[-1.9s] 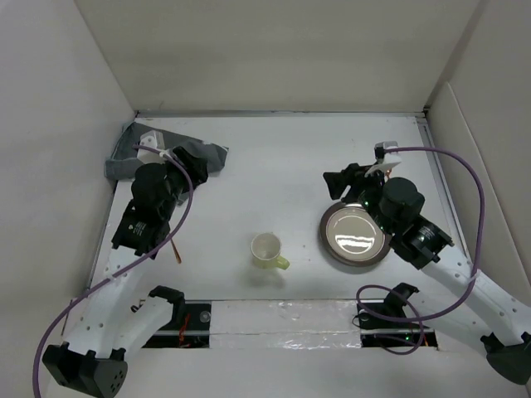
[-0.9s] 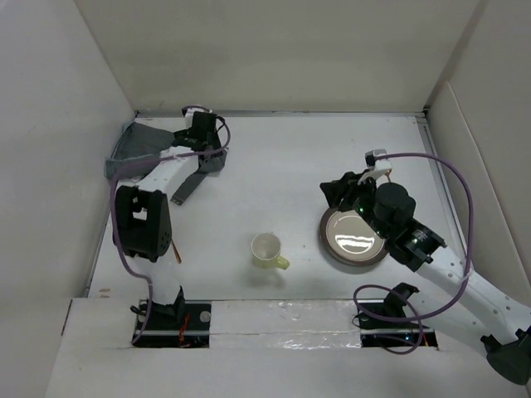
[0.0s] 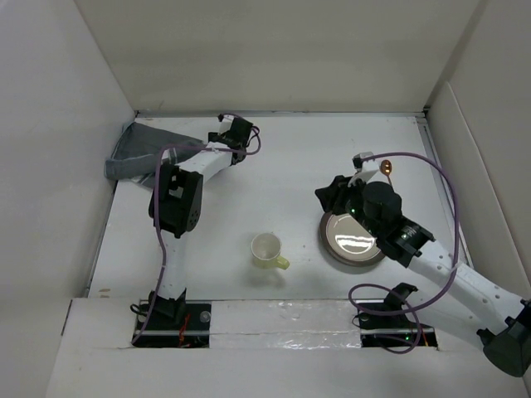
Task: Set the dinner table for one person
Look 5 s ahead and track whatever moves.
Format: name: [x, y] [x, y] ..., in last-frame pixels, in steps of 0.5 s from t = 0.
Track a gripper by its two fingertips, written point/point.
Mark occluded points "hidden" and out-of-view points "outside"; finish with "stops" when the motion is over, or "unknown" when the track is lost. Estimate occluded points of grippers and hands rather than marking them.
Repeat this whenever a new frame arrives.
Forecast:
grey striped cloth placemat: [164, 155] [171, 153] [221, 169] [271, 184] [272, 184] [272, 184] [272, 184] [252, 174] [239, 176] stops
robot's left gripper: [209, 159]/[220, 159] [226, 147]/[228, 148] [294, 127]/[319, 144] [231, 169]/[245, 167] [217, 243]/[233, 235] [225, 234]/[239, 227] [234, 228]/[236, 227] [197, 169]/[199, 168] [184, 162]/[186, 160] [183, 152]/[185, 150] [184, 154]/[186, 152]
robot's right gripper: [316, 190]/[325, 188] [317, 188]/[326, 187] [319, 190]/[328, 188] [325, 190]/[325, 190] [324, 193]/[324, 193] [323, 194]/[323, 194] [319, 193]/[323, 193] [310, 177]/[322, 177] [282, 200]/[298, 198] [289, 218]/[304, 219] [286, 218]/[298, 223]

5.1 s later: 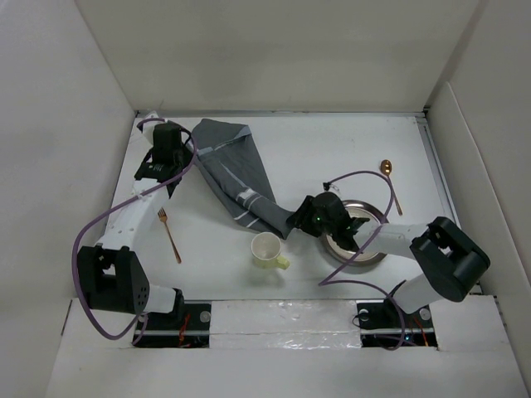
grey striped cloth placemat: [239, 177] [240, 177] [249, 136] [255, 146] [266, 136] [266, 103] [267, 152] [269, 161] [270, 167] [269, 170] [270, 176]
robot's left gripper: [184, 153]/[186, 152] [184, 153]/[186, 152] [160, 90]/[162, 88] [129, 76]/[131, 73] [164, 90]/[166, 88] [158, 100]/[160, 98] [186, 195]/[187, 194] [184, 200]/[185, 199] [184, 208]/[185, 206] [183, 211]/[185, 209] [183, 191]/[189, 184]
robot's right gripper: [288, 220]/[297, 224] [293, 216]/[293, 216] [344, 118]/[344, 118] [386, 105]/[386, 105] [361, 75]/[361, 75] [365, 94]/[365, 94] [339, 186]/[339, 186] [342, 197]/[342, 197] [347, 195]/[347, 195] [347, 198]/[347, 198] [373, 204]/[383, 213]

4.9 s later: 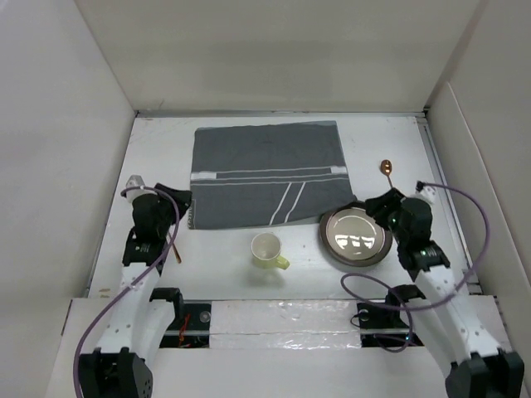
metal-rimmed plate: [356, 233] [360, 235] [362, 235] [363, 235] [361, 236] [352, 234] [343, 216] [357, 178] [306, 166] [274, 165] [269, 164]
robot's left gripper: [182, 200]/[189, 192] [192, 182]/[199, 178] [199, 182]/[206, 179] [203, 185]/[209, 182] [202, 185]/[208, 182] [201, 184]/[207, 182] [198, 184]/[204, 181] [191, 184]/[198, 181] [187, 182]/[195, 180] [185, 195]/[194, 193] [188, 196]/[197, 194]
robot's right gripper: [367, 200]/[378, 207] [386, 228]/[393, 244] [387, 227]/[394, 246] [404, 221]/[416, 239] [377, 217]/[393, 231] [371, 227]/[380, 236] [373, 230]/[373, 230] [396, 190]/[396, 190] [332, 171]/[332, 171] [300, 165]/[300, 165] [293, 169]/[293, 169]

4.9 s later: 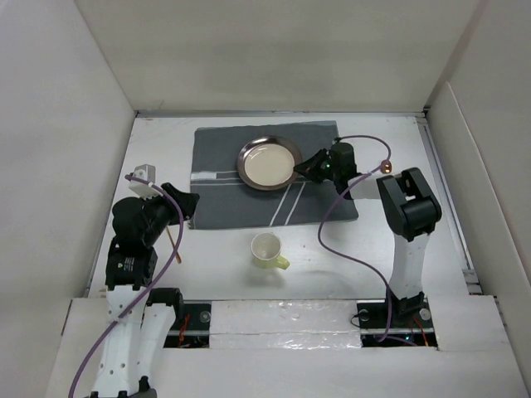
pale green mug: [268, 251] [268, 251] [268, 251] [268, 251] [268, 251] [270, 253] [288, 208] [327, 121] [323, 125] stops
robot's right gripper: [294, 168]/[294, 168] [289, 171]/[290, 173] [293, 166]/[301, 173] [285, 228]/[290, 226] [281, 277]/[295, 263] [274, 264]/[277, 262] [288, 220]/[291, 218] [327, 132]/[330, 132] [323, 136]/[325, 136] [319, 138]/[327, 139] [355, 127]/[355, 127]

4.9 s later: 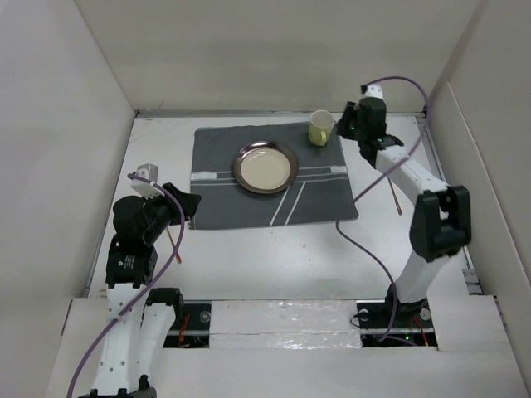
copper spoon: [392, 186] [392, 186] [392, 186] [392, 186] [385, 189] [363, 183] [315, 182] [304, 174] [308, 170] stops
robot's right gripper: [340, 124]/[346, 125] [389, 172]/[392, 174] [386, 174]/[397, 178] [389, 180]/[395, 182] [386, 183]/[386, 183] [376, 173]/[376, 173] [308, 178]/[308, 178] [305, 166]/[305, 166] [309, 163]/[309, 163] stops

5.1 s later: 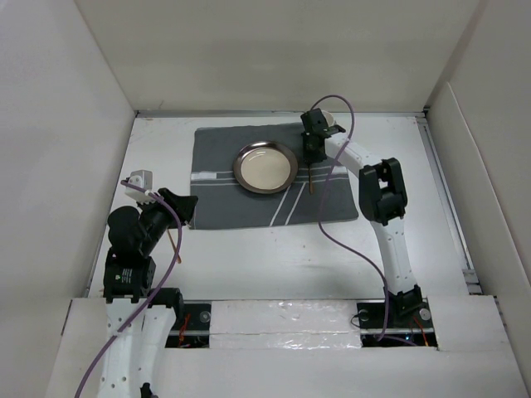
copper fork: [168, 233] [168, 233] [168, 233] [168, 233] [168, 233] [168, 233] [170, 216] [195, 172] [211, 169] [217, 172] [220, 172]
robot's left gripper: [187, 197]/[196, 196] [179, 199]/[187, 195] [173, 197]/[177, 194] [166, 226]/[178, 219] [160, 231]/[169, 227] [164, 229]/[169, 226] [165, 217]/[168, 216] [187, 151]/[190, 150] [212, 163]/[215, 163] [216, 165]/[218, 165] [220, 164]/[223, 164]
robot's right gripper: [308, 162]/[312, 162] [306, 155]/[306, 155] [285, 203]/[285, 203] [304, 188]/[304, 188] [307, 188]/[307, 188] [314, 182]/[314, 182] [315, 183]/[318, 183] [314, 185]/[317, 184] [316, 184]/[319, 184] [313, 188]/[316, 188] [310, 190]/[313, 189]

